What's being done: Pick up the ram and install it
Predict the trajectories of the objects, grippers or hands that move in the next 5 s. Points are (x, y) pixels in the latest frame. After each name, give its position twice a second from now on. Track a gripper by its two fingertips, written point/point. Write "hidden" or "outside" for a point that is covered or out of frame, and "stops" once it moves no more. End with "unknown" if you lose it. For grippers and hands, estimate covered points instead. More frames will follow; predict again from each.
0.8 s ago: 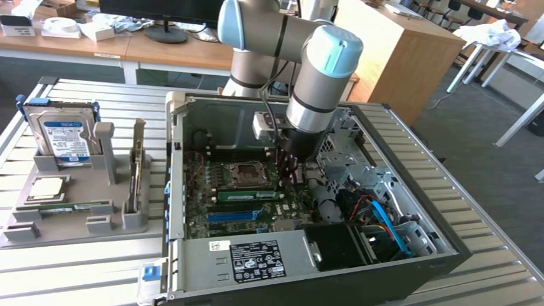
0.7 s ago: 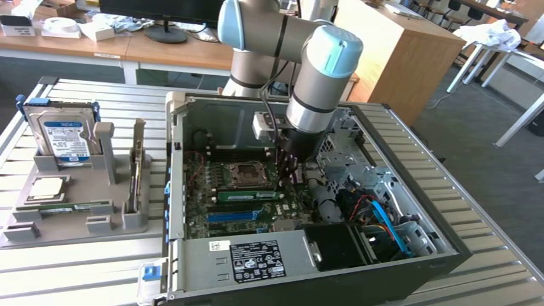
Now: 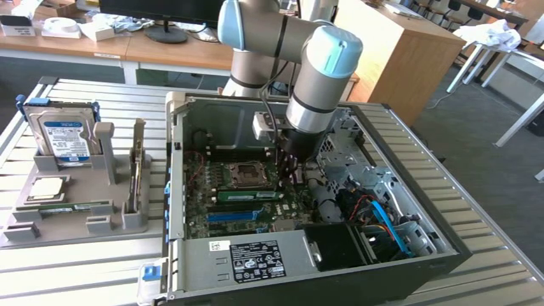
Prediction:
gripper: (279, 191)/(279, 191) (279, 191)/(279, 191) (279, 190)/(279, 190) (280, 188)/(280, 188) (280, 187)/(280, 187) (277, 187)/(277, 187) (270, 188)/(270, 188) (263, 188)/(263, 188) (257, 188)/(257, 188) (253, 188)/(253, 188) (247, 188)/(247, 188)

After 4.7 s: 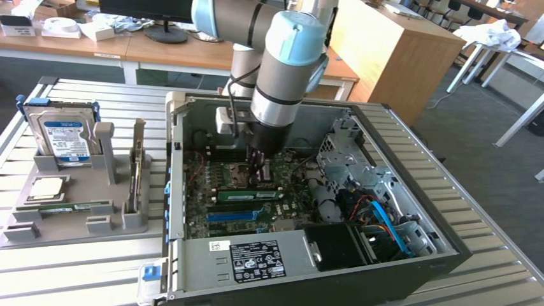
gripper: (251, 188)/(251, 188) (245, 188)/(245, 188) (242, 188)/(242, 188) stops

